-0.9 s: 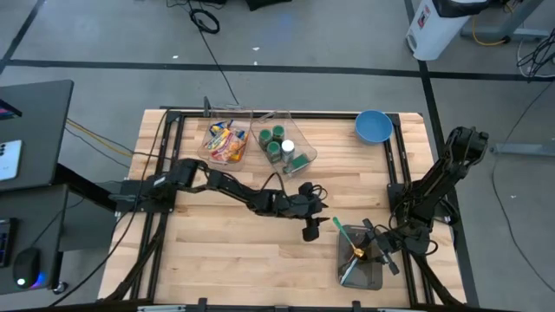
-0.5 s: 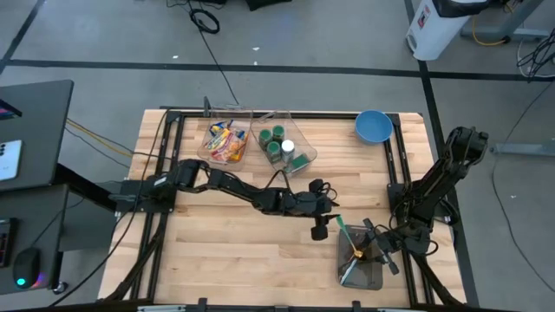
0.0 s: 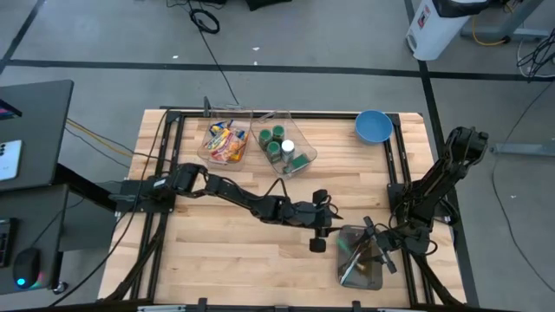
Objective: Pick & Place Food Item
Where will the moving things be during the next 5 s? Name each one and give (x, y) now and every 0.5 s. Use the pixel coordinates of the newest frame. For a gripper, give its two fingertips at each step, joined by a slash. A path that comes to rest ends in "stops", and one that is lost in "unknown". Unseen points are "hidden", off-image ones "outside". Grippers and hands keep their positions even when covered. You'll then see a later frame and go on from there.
robot's left gripper: (343, 217)/(342, 226) (347, 228)/(346, 237) (347, 228)/(346, 239) (344, 230)/(342, 241) (344, 230)/(343, 241) (344, 229)/(343, 240) (331, 230)/(330, 243) (272, 201)/(274, 212) (235, 204)/(234, 213) (231, 219)/(228, 228) (229, 225)/(224, 234)
robot's right gripper: (358, 262)/(351, 247) (360, 260)/(353, 243) (356, 252)/(351, 235) (341, 234)/(335, 217) (356, 232)/(349, 217) (361, 227)/(354, 211) (350, 212)/(346, 196) (349, 208)/(345, 192) stops

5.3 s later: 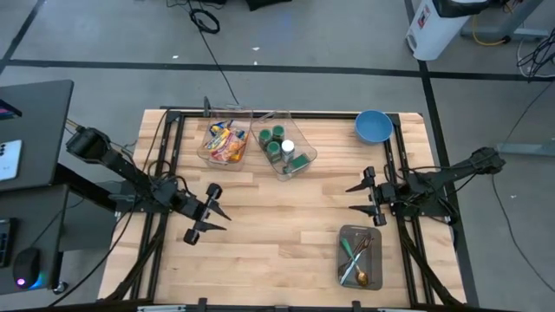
robot's left gripper: (231, 221)/(226, 230) (222, 232)/(215, 241) (212, 224)/(206, 232) (214, 210)/(210, 219) (221, 198)/(218, 207) (223, 182)/(222, 190) stops
robot's right gripper: (348, 207)/(345, 192) (348, 207)/(345, 192) (348, 208)/(345, 192) (348, 208)/(345, 192) (347, 206)/(345, 190) (342, 185)/(343, 170) stops

